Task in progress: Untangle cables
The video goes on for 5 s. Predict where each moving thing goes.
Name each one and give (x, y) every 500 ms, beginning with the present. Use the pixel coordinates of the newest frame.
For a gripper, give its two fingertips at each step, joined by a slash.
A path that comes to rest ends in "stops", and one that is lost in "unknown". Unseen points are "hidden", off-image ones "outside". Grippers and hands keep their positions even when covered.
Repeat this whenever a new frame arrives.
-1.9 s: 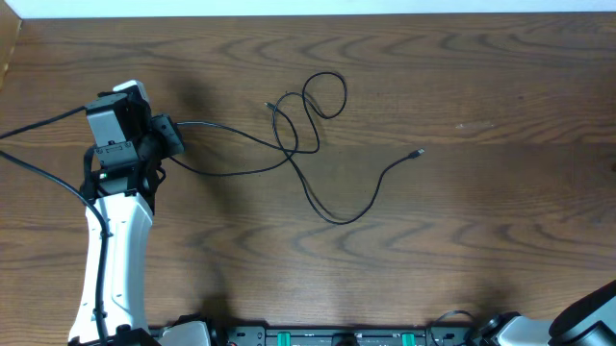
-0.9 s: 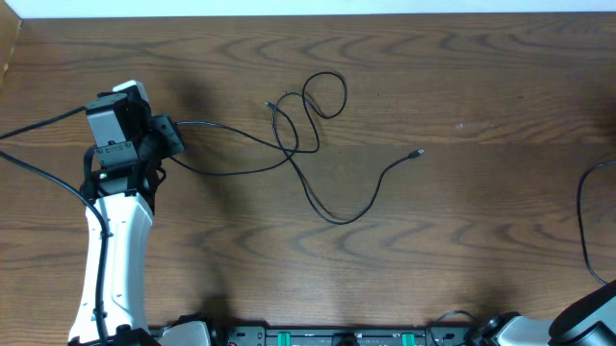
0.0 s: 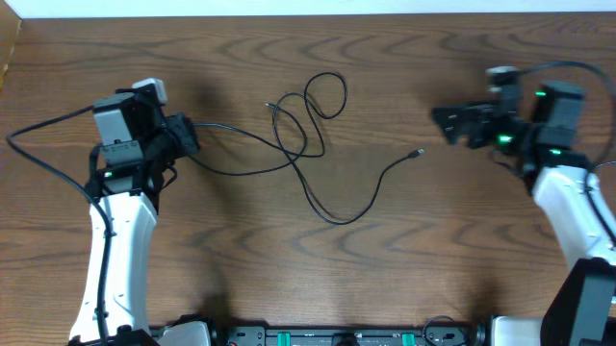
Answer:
black USB cable: (302, 151) (317, 151) (324, 153) (321, 155) (319, 158) (318, 159) (317, 160) (313, 158) (307, 154) (304, 153) (303, 150)
robot's left gripper: (188, 121)/(190, 120) (212, 145)/(248, 140) (234, 187)/(269, 202) (222, 196)/(254, 219) (224, 185)/(243, 215) (176, 127)/(225, 150) (136, 132)/(191, 132) (140, 136)/(192, 134) (141, 137)/(193, 135) stops
robot's right gripper: (424, 113)/(456, 106) (357, 135)/(388, 124) (358, 131)/(390, 121) (358, 130)/(391, 120) (358, 130)/(392, 121) (345, 143)/(378, 137) (324, 170)/(359, 171) (296, 181)/(332, 184) (276, 178)/(307, 180) (272, 193)/(295, 192) (298, 186)/(298, 186)

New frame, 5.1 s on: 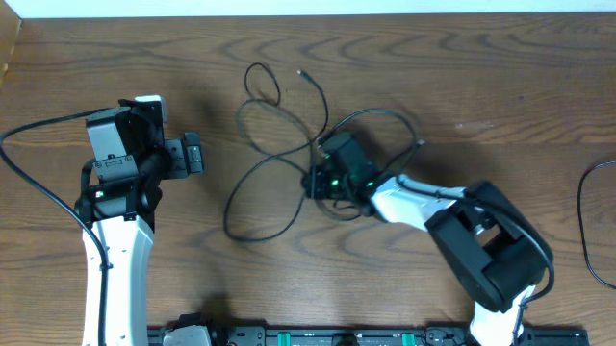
black USB cable: (302, 149) (366, 96) (470, 92) (556, 92) (567, 110) (575, 123) stops
robot's right gripper: (308, 178)/(308, 178) (386, 101)/(386, 101) (502, 60)/(502, 60) outside outside outside outside outside (564, 58)/outside (482, 72)/(535, 69) (470, 111)/(519, 110)

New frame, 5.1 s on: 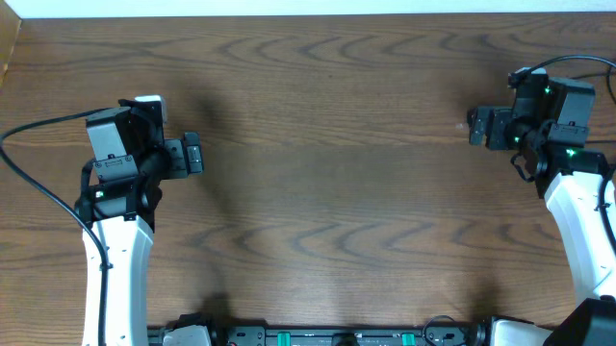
robot's left gripper: (143, 142)/(194, 139) (143, 142)/(194, 139) (142, 141)/(194, 139) (151, 153)/(205, 154) (159, 145)/(220, 154) (172, 170)/(228, 179) (181, 185)/(234, 194) (173, 194)/(226, 196) stops

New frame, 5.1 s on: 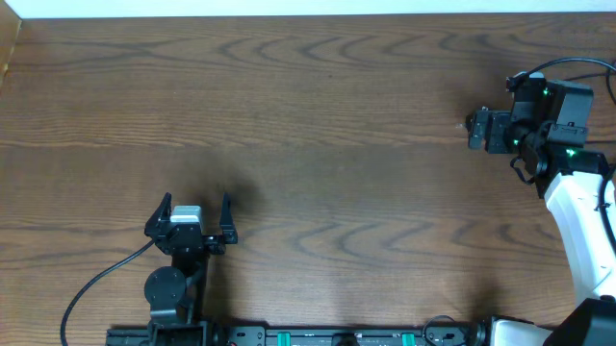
robot's right gripper: (468, 119)/(517, 119) (470, 124)/(519, 124) (476, 114)/(531, 111) (460, 166)/(516, 159) (453, 194)/(505, 189) (461, 193)/(515, 191) (466, 192)/(521, 193) stops

